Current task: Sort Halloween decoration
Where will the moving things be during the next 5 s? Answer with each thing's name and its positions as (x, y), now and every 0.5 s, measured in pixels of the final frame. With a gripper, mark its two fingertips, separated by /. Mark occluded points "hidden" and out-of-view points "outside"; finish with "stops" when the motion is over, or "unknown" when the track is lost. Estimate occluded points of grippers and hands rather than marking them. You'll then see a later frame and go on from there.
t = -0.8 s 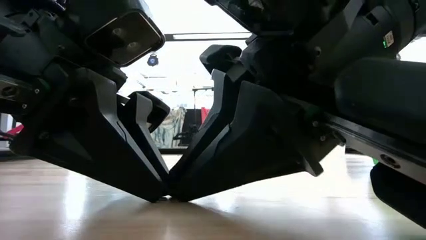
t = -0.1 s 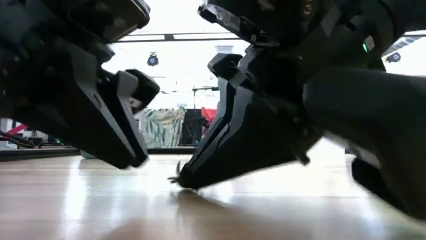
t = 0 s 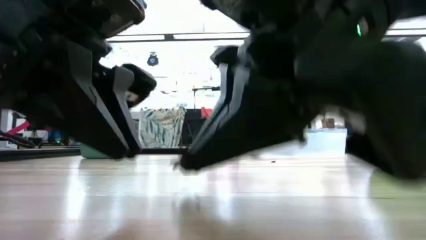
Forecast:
small black toy spider: (185, 165) (208, 100) (237, 93) hidden hidden hidden hidden hidden hidden hidden hidden
robot's left gripper: (132, 155)/(125, 156) (110, 56)/(103, 54) outside (118, 4)/(113, 1) (114, 19)/(109, 16) (101, 39)/(97, 38) (116, 51)/(114, 50) (101, 43)/(99, 42) (110, 66)/(109, 64) (112, 78)/(112, 76) (113, 83)/(113, 82)
robot's right gripper: (189, 164)/(189, 164) (208, 91)/(208, 91) (246, 99)/(246, 99) (292, 132)/(292, 132) (299, 138)/(303, 137) (276, 106)/(279, 105) (286, 75)/(285, 77) (314, 77)/(313, 78) (329, 82)/(326, 83) stops

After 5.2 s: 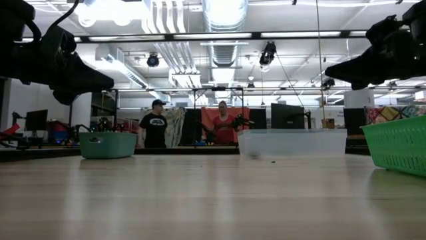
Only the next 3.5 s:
robot's right gripper: (327, 84)/(325, 86) (332, 72)/(329, 73) (325, 74)/(325, 76) stops

